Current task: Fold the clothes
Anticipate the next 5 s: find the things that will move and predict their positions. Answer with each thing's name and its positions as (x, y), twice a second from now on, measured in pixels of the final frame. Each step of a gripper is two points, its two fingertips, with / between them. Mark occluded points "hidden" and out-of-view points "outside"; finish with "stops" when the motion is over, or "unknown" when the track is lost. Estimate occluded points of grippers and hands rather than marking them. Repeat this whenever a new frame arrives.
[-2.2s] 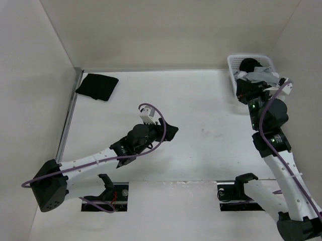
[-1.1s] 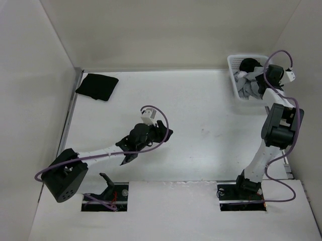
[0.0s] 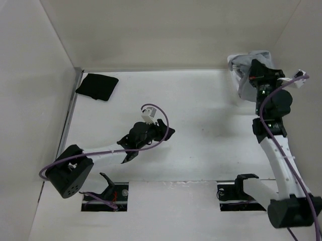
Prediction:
grey tank top: (251, 73) (185, 112) (172, 124) (172, 125) (172, 124) (172, 123) (171, 122) (165, 127) (155, 139) (161, 123) (162, 116)
robot's left gripper: (168, 129)/(174, 129) (141, 116)/(147, 114) (133, 122)/(139, 119) (145, 149)/(151, 148) (144, 161)/(151, 160) (149, 159)/(152, 158) (144, 141)/(145, 140) (112, 90)/(113, 90) (110, 66)/(112, 66) (127, 67)/(132, 64) (129, 114)/(133, 111)
robot's right gripper: (255, 59)/(255, 59) (198, 80)/(198, 80) (182, 93)/(183, 94) (171, 128)/(171, 128) (163, 165)/(171, 164) (160, 161)/(163, 161) (170, 146)/(170, 146) (223, 93)/(223, 93) (202, 74)/(202, 74) (186, 52)/(193, 54) (194, 118)/(194, 118)

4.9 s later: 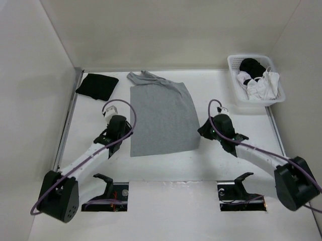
robot's left gripper: (126, 130)/(130, 128) (127, 153)/(132, 150) (129, 157)/(133, 154) (131, 153)/(134, 152) (129, 146)/(130, 145) (127, 135)/(129, 134) (122, 127)/(123, 126) (120, 126)/(121, 125) (123, 128)/(124, 127) stops
robot's right gripper: (198, 130)/(200, 130) (201, 136)/(204, 137) (201, 135)/(204, 137) (201, 135)/(204, 136) (199, 139)/(204, 141) (196, 133)/(196, 133) (193, 133)/(193, 133) (195, 140)/(196, 140) (185, 156)/(190, 157) (184, 156)/(186, 156) (189, 153)/(189, 153)

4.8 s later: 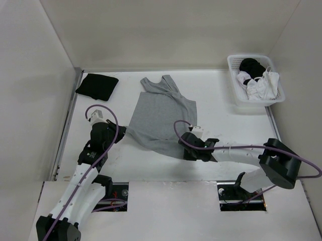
grey tank top: (164, 119) (163, 112) (155, 112) (149, 109) (160, 82) (159, 51) (159, 75) (160, 100) (161, 117) (162, 109) (163, 109)
robot's left gripper: (124, 128)/(125, 127) (120, 116)/(121, 115) (58, 78)/(58, 77) (87, 52)/(88, 50) (108, 41)/(109, 39) (96, 48)/(97, 47) (114, 127)/(115, 126) (116, 133)/(117, 132) (121, 88)/(123, 87) (123, 112)/(127, 109) (125, 130)/(129, 125)
robot's right gripper: (185, 156)/(185, 156) (194, 136)/(194, 136) (262, 66)/(262, 66) (220, 45)/(220, 45) (207, 30)/(207, 30) (219, 50)/(219, 50) (198, 150)/(198, 150) (197, 151)/(197, 151) (197, 81)/(197, 81) (193, 110)/(193, 110) (193, 132)/(196, 133)

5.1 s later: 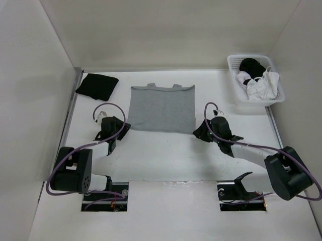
grey tank top: (163, 109) (163, 109) (163, 109) (161, 116) (157, 134) (160, 127) (161, 127) (161, 131) (161, 136) stops
robot's left gripper: (125, 130)/(129, 125) (126, 127)/(127, 126) (126, 126)/(126, 125) (119, 112)/(120, 111) (103, 100)/(103, 100) (123, 105)/(124, 104) (120, 105)/(121, 104) (119, 128)/(120, 128) (118, 142)/(119, 139) (125, 134)/(127, 132) (130, 129)/(132, 127)
robot's right gripper: (193, 132)/(197, 133) (194, 132)/(199, 135) (193, 131)/(194, 132) (198, 121)/(198, 121) (211, 111)/(211, 111) (197, 104)/(197, 104) (200, 106)/(200, 106) (202, 133)/(202, 133) (200, 142)/(203, 144) (194, 139)/(198, 141) (197, 133)/(197, 133)

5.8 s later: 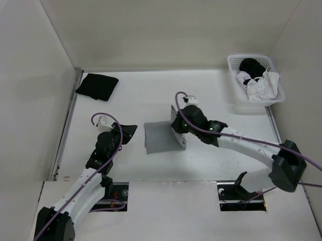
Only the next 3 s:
grey tank top: (165, 134) (161, 138) (158, 140) stops
robot's left gripper: (134, 127)/(136, 125) (129, 125)/(130, 123) (150, 134)/(152, 132) (146, 145)/(148, 143) (129, 134)/(133, 131) (118, 140)/(125, 134) (119, 139)/(126, 133)
robot's right gripper: (172, 125)/(172, 125) (146, 144)/(151, 142) (163, 133)/(163, 133) (158, 128)/(158, 128) (163, 114)/(164, 115) (195, 105)/(201, 107) (202, 113)/(209, 116)

